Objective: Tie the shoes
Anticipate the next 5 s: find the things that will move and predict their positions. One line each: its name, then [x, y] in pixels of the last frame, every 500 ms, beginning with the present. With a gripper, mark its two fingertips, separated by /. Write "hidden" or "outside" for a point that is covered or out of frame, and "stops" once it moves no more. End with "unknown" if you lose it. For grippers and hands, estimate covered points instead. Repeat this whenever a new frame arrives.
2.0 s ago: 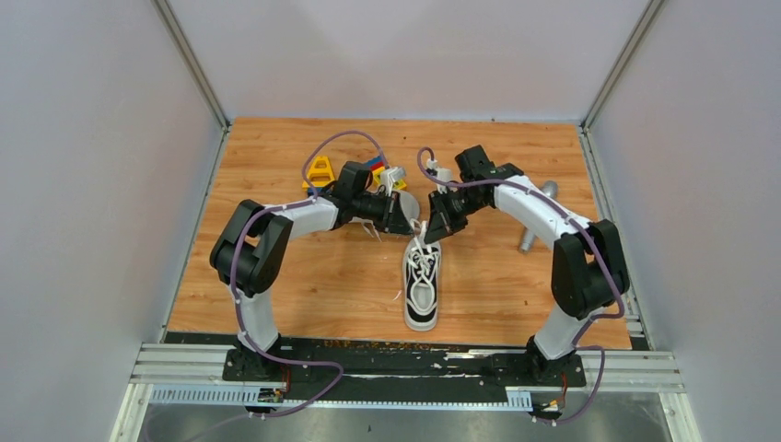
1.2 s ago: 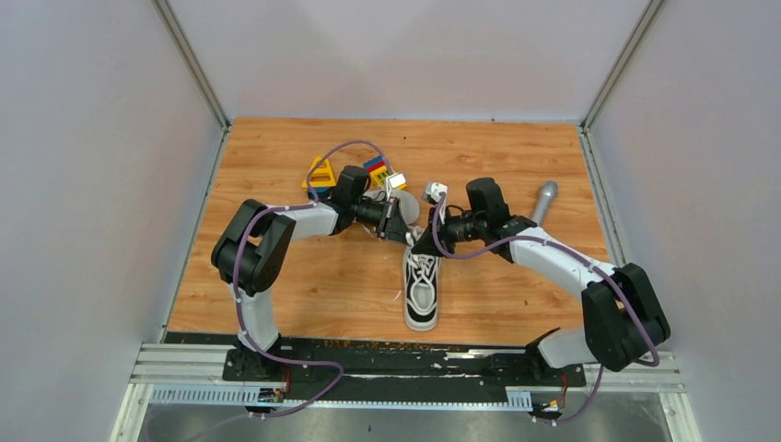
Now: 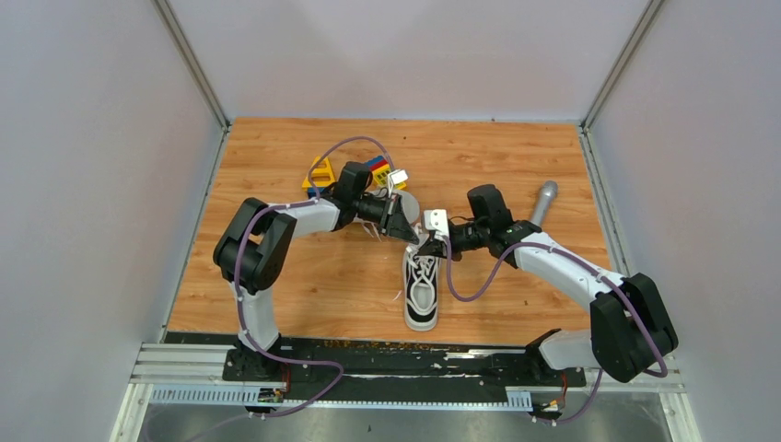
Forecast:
robot's right gripper: [417, 253]/[417, 252] [422, 260]/[422, 259] [425, 263]/[424, 259] [435, 262]/[432, 249] [434, 260]/[432, 251] [432, 266]/[429, 258] [431, 261]/[431, 260] [452, 257]/[452, 255] [429, 260]/[427, 252] [427, 265]/[425, 258] [433, 253]/[433, 252]

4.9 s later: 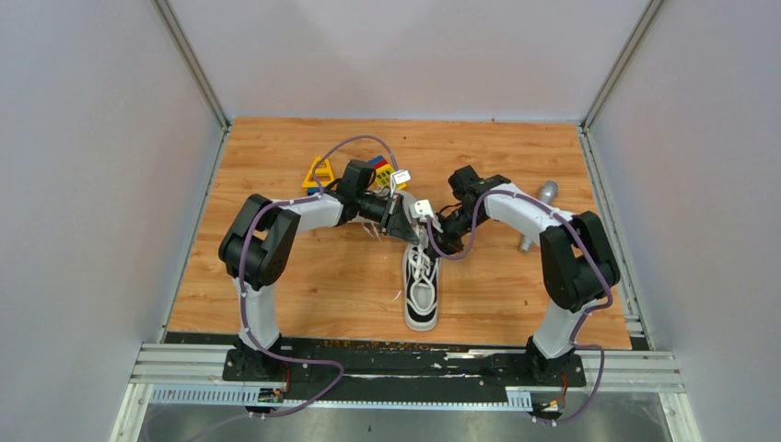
robot's left gripper: [419, 242]/[419, 242] [411, 242]/[413, 244] [397, 222]/[395, 236] [418, 223]/[411, 234] [419, 238]/[415, 242] [413, 242]/[412, 243] [393, 237]/[393, 237] [380, 264]/[380, 264] [367, 260]/[367, 260] [361, 260]/[361, 260] [376, 263]/[376, 263]
robot's right gripper: [428, 258]/[427, 257] [455, 258]/[455, 257] [458, 259]/[458, 259] [458, 260]/[458, 259] [457, 260]/[457, 259] [457, 261]/[457, 260] [472, 253]/[472, 253] [510, 244]/[510, 244] [525, 264]/[525, 264] [543, 277]/[543, 277] [500, 272]/[507, 255]

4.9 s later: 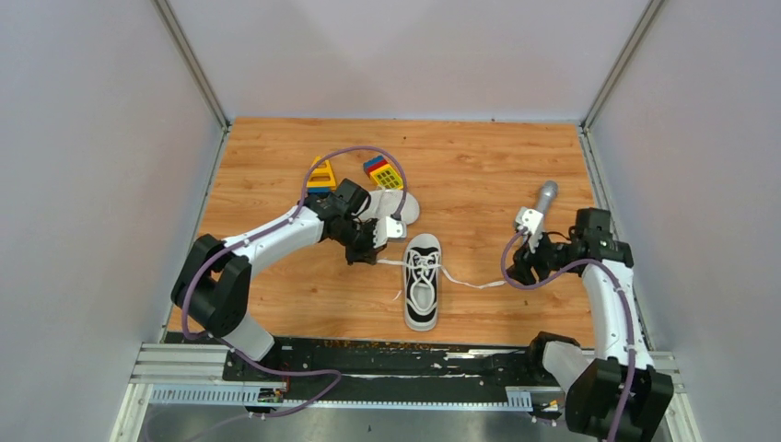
white shoelace: [432, 275] [432, 275] [432, 274] [429, 273] [426, 277] [427, 275] [427, 274] [413, 272] stops
robot's left gripper: [375, 263]/[375, 263] [382, 262]/[382, 262] [384, 264]/[384, 264] [366, 262]/[366, 262] [354, 272]/[354, 272] [358, 259]/[358, 259] [353, 261]/[353, 261] [355, 246]/[357, 256] [340, 208]/[353, 217] [381, 249]/[383, 261] [394, 271]/[392, 282]
robot's right gripper: [503, 273]/[511, 256] [452, 267]/[452, 255] [438, 264]/[437, 263] [451, 260]/[451, 259] [465, 281]/[465, 280] [464, 275]/[465, 275] [466, 270]/[466, 270] [464, 256]/[470, 248] [440, 225]/[444, 211] [450, 207]/[457, 196] [463, 219]/[471, 207]

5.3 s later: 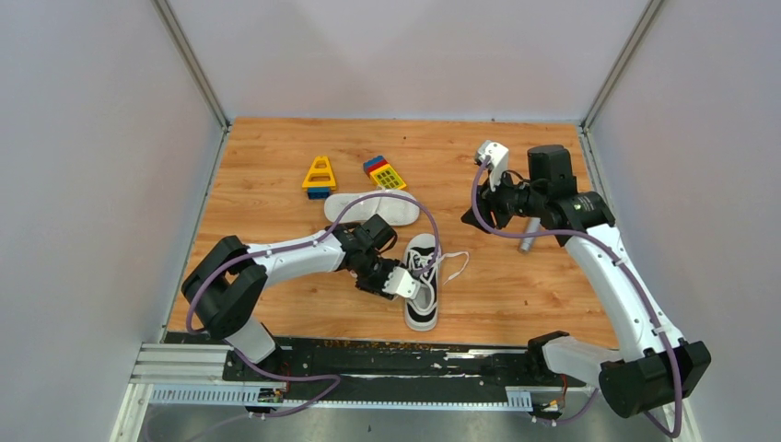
robot's left gripper: [387, 283]/[382, 293] [387, 285]/[386, 287] [389, 268]/[389, 268] [407, 228]/[407, 228] [411, 232]/[411, 232] [412, 236]/[412, 236] [411, 237]/[411, 237] [406, 240]/[407, 245] [396, 239]/[402, 248] [414, 244]/[420, 253] [419, 250]/[421, 254]
robot's right gripper: [462, 218]/[471, 208] [464, 222]/[472, 211] [464, 216]/[471, 205] [442, 206]/[446, 197] [420, 239]/[422, 229] [413, 237]/[414, 234] [413, 234]/[413, 234] [414, 233]/[414, 233] [414, 233]/[415, 232] [415, 231]/[416, 230] [417, 226]/[417, 225]

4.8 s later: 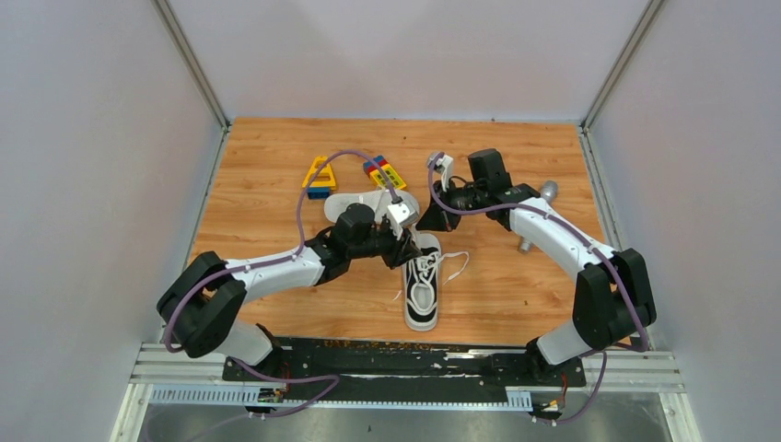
robot's left gripper: [419, 248]/[422, 252] [421, 254]/[421, 254] [424, 257]/[424, 257] [425, 265]/[425, 265] [428, 264]/[428, 264] [428, 264]/[428, 264] [426, 261]/[427, 262] [424, 258]/[424, 258] stops
robot's right gripper: [417, 226]/[417, 226] [418, 227]/[419, 226] [427, 225]/[429, 224] [429, 231]/[435, 229] [422, 232]/[427, 230] [421, 236]/[424, 235] [421, 228]/[422, 228] [423, 224]/[424, 224] [446, 212]/[453, 213] [444, 223]/[454, 221] [463, 252]/[475, 249]

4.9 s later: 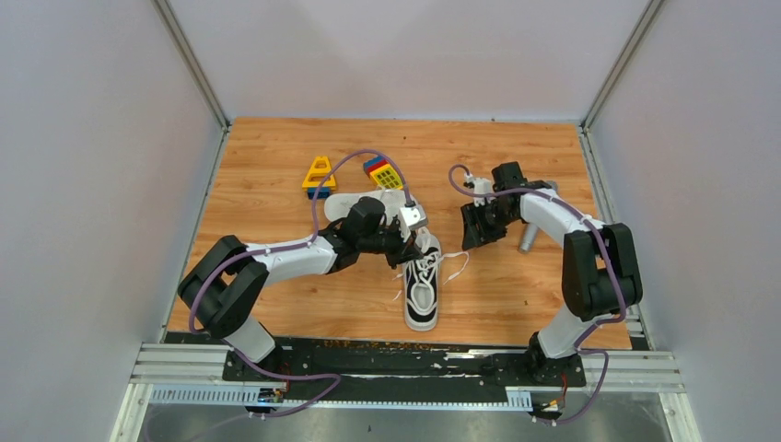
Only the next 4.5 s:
robot's right gripper: [463, 249]/[474, 245] [469, 257]/[471, 257] [460, 231]/[465, 229] [458, 265]/[467, 261] [466, 258]/[467, 258] [448, 212]/[449, 212] [431, 210]/[431, 210] [433, 229]/[434, 228] [439, 245]/[440, 244] [449, 255]/[449, 254]

